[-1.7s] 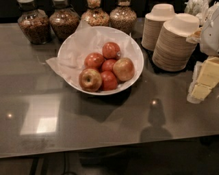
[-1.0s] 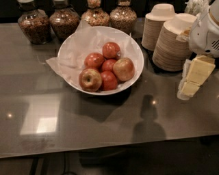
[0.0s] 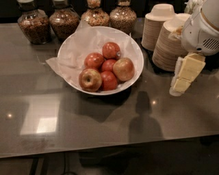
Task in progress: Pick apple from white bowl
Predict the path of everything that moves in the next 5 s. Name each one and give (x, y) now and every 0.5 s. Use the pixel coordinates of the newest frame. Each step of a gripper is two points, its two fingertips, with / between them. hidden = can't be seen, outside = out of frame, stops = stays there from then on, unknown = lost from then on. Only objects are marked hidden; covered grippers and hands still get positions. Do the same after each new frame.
robot gripper: (175, 93)/(169, 37) (161, 88)/(157, 34) (152, 84)/(148, 35) (146, 82)/(142, 37) (144, 82)/(140, 37) (141, 80)/(137, 38) (137, 78)/(133, 40) (133, 76)/(129, 45) (131, 77)/(128, 48) (129, 78)/(126, 50) (127, 79)/(124, 51)

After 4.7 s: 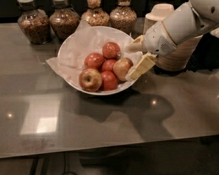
red-yellow apple: (124, 69) (124, 69) (124, 69) (124, 69) (124, 69) (124, 69) (124, 69) (124, 68) (125, 68) (124, 64) (123, 55)
robot gripper: (129, 78)/(126, 50) (126, 79)/(123, 51) (124, 80)/(120, 53) (123, 80)/(119, 55) (123, 82)/(119, 56) (124, 83)/(121, 59) (125, 82)/(122, 61) (125, 81)/(122, 61) (125, 81)/(123, 62) (123, 77)/(122, 57) (121, 70)/(120, 47)

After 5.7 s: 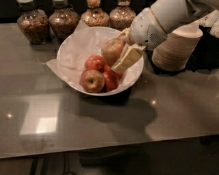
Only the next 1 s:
red-yellow apple: (114, 53) (109, 59) (106, 66)
robot gripper: (114, 69)/(112, 43) (110, 78)/(106, 46) (107, 89)/(103, 51)

